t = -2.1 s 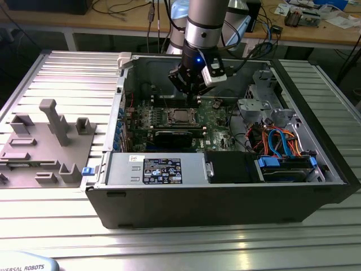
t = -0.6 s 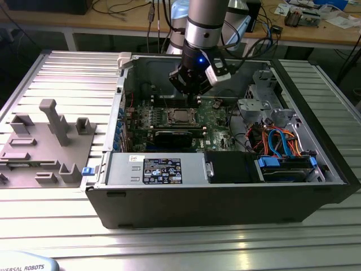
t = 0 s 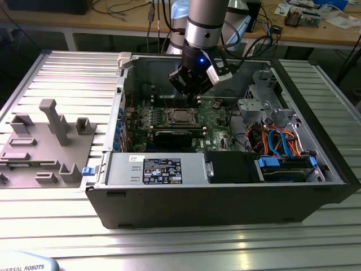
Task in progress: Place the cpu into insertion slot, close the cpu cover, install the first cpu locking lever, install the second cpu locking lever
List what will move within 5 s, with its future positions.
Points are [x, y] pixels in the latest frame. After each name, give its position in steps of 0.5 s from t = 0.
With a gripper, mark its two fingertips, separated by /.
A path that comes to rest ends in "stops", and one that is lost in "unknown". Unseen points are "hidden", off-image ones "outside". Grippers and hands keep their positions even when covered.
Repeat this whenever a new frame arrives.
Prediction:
gripper: [189, 104]/[189, 104] [189, 104]/[189, 104] [191, 104]/[191, 104] [190, 104]/[190, 104] [185, 104]/[185, 104] [180, 104]/[179, 104] [173, 104]/[173, 104] [169, 104]/[168, 104] [164, 103]/[164, 103] [162, 102]/[161, 102] [159, 100]/[158, 100]

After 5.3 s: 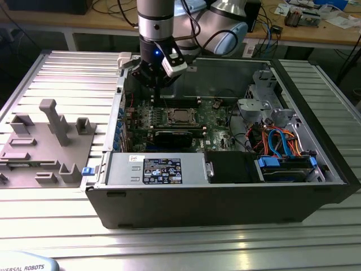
metal cpu locking lever: [164, 100] [164, 100] [164, 100] [164, 100] [165, 100] [166, 99] [167, 99] [172, 101] [177, 103] stops
gripper: [157, 98]/[157, 98] [157, 96]/[157, 96] [158, 94]/[157, 94] [159, 94]/[159, 94] [161, 94]/[160, 94] [162, 94]/[162, 94] [164, 94]/[164, 94] [167, 94]/[167, 94] [169, 95]/[169, 95] [170, 97]/[170, 97] [170, 100]/[170, 100]

